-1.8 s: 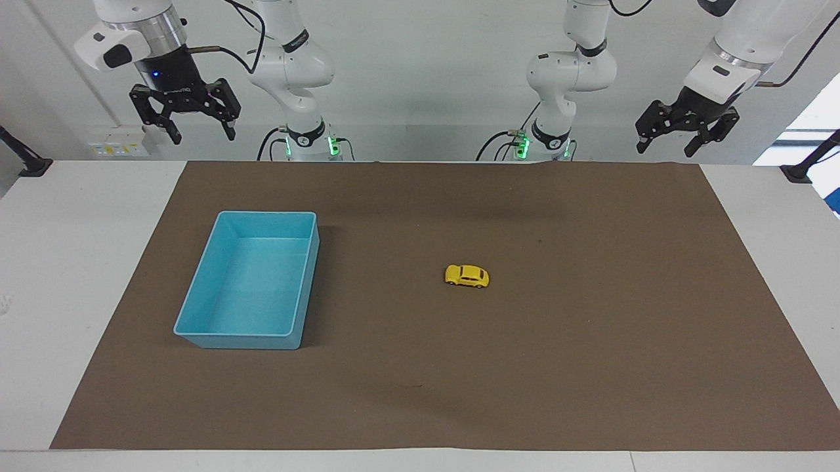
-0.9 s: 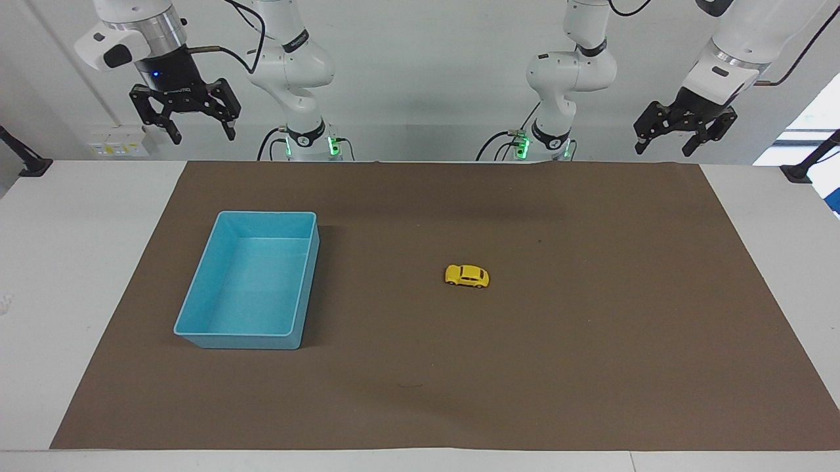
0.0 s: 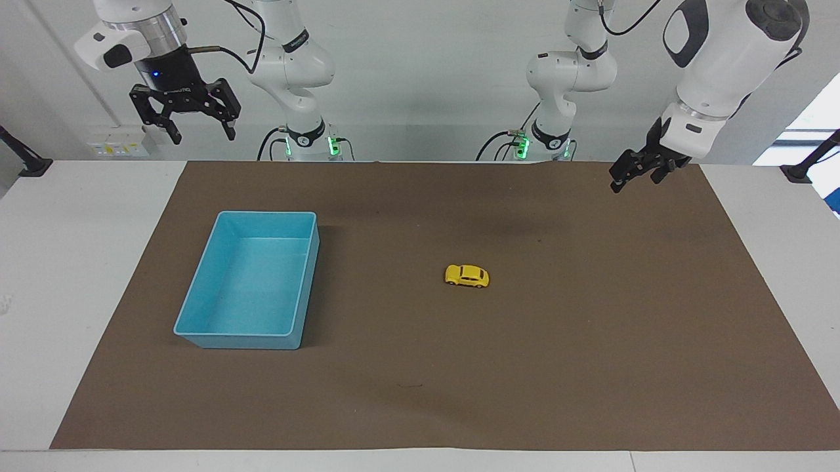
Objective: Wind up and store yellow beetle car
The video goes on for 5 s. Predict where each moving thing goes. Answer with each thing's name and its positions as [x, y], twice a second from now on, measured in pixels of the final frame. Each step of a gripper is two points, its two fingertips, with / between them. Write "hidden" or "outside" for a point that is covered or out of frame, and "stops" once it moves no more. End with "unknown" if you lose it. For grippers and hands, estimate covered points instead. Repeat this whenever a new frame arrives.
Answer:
yellow beetle toy car: [466, 275] [466, 275] [466, 275] [466, 275] [466, 275] [466, 275] [467, 280] [477, 284] [498, 288] [523, 292] [515, 292]
robot's left gripper: [618, 188]/[655, 180] [591, 221]/[610, 197] [548, 260]/[545, 228] [498, 271]/[492, 240] [479, 287]/[472, 257] [476, 293]/[470, 265] [472, 287]/[469, 274] [477, 289]/[473, 276] [506, 295]/[501, 281] [535, 298]/[528, 284] [542, 302]/[532, 282]

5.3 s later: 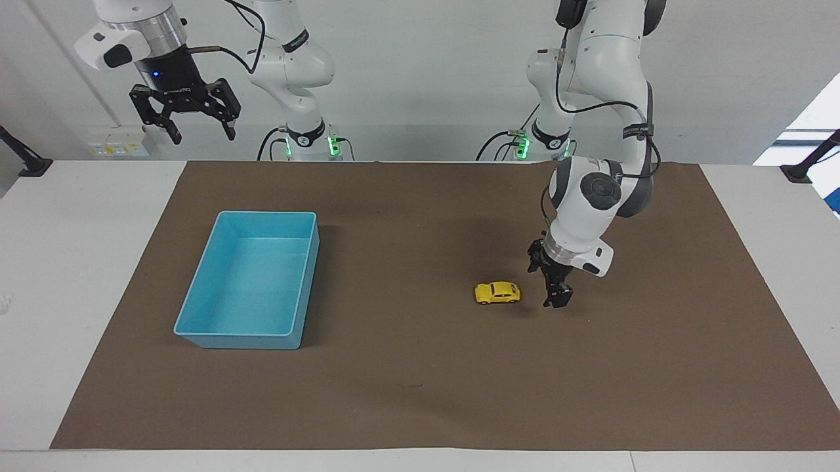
yellow beetle toy car: [497, 292] [362, 299] [332, 302] stops
robot's left gripper: [548, 305]/[533, 274] [554, 303]/[543, 271] [557, 300]/[557, 270] [584, 280]/[603, 257] [592, 249]/[628, 241] [603, 210]/[644, 210] [618, 162]/[663, 165] [621, 166]/[665, 170] [620, 167]/[665, 171] [622, 168]/[666, 170] [629, 169]/[671, 168]
robot's right gripper: [180, 140]/[230, 137] [180, 140]/[230, 137] [180, 140]/[230, 137] [190, 142]/[241, 135] [194, 146]/[245, 132] [215, 162]/[259, 139] [231, 179]/[266, 151] [257, 202]/[282, 170] [274, 234]/[291, 199] [293, 250]/[306, 215] [308, 263]/[316, 228]

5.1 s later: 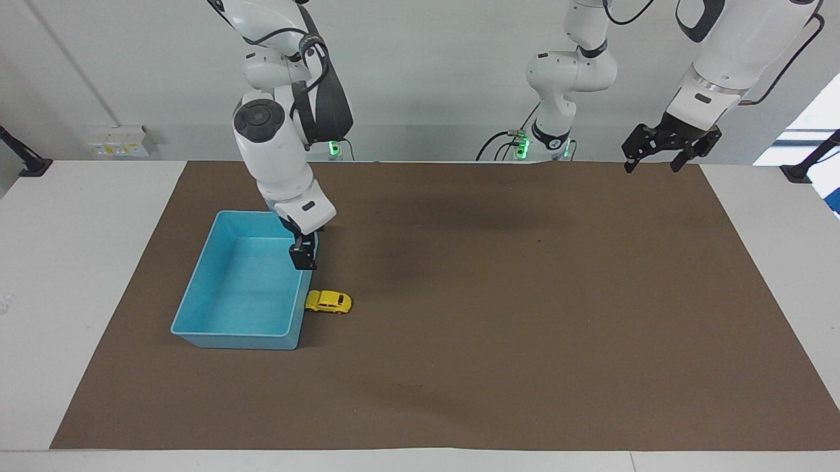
yellow beetle toy car: [328, 302] [328, 302] [328, 302] [328, 302] [328, 302] [332, 302] [342, 298] [341, 280] [309, 258] [271, 251] [253, 251]
robot's right gripper: [312, 268]/[319, 233] [321, 290]/[326, 256] [328, 308]/[331, 276] [332, 316]/[334, 284] [333, 313]/[335, 292] [333, 312]/[334, 295] [354, 309]/[356, 292] [350, 292]/[353, 275] [312, 265]/[316, 247] [278, 261]/[281, 242] [258, 258]/[262, 241]

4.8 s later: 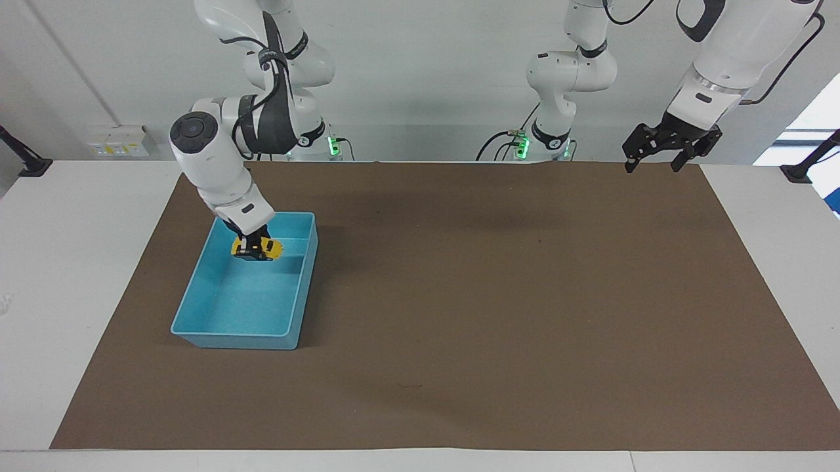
yellow beetle toy car: [257, 248] [251, 255] [258, 269] [261, 278] stops
robot's right gripper: [262, 258]/[266, 241] [254, 264]/[258, 247] [262, 278]/[265, 262] [265, 288]/[268, 272] [267, 289]/[269, 273] [266, 291]/[270, 270] [264, 294]/[270, 264] [261, 291]/[267, 260] [255, 287]/[262, 255] [250, 279]/[258, 246] [249, 270]/[261, 236]

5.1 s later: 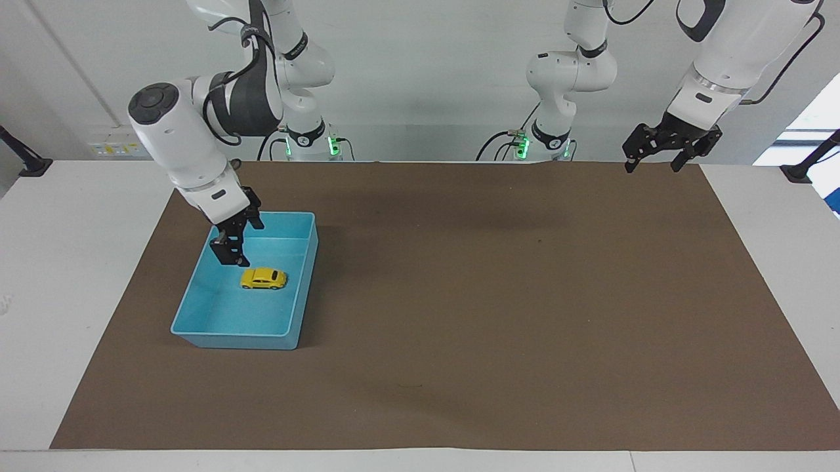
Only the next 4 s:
robot's right gripper: [244, 263]/[257, 229] [221, 241]/[246, 208] [204, 219]/[243, 190] [179, 196]/[226, 173] [175, 169]/[225, 154] [194, 153]/[243, 144] [183, 141]/[234, 140] stops

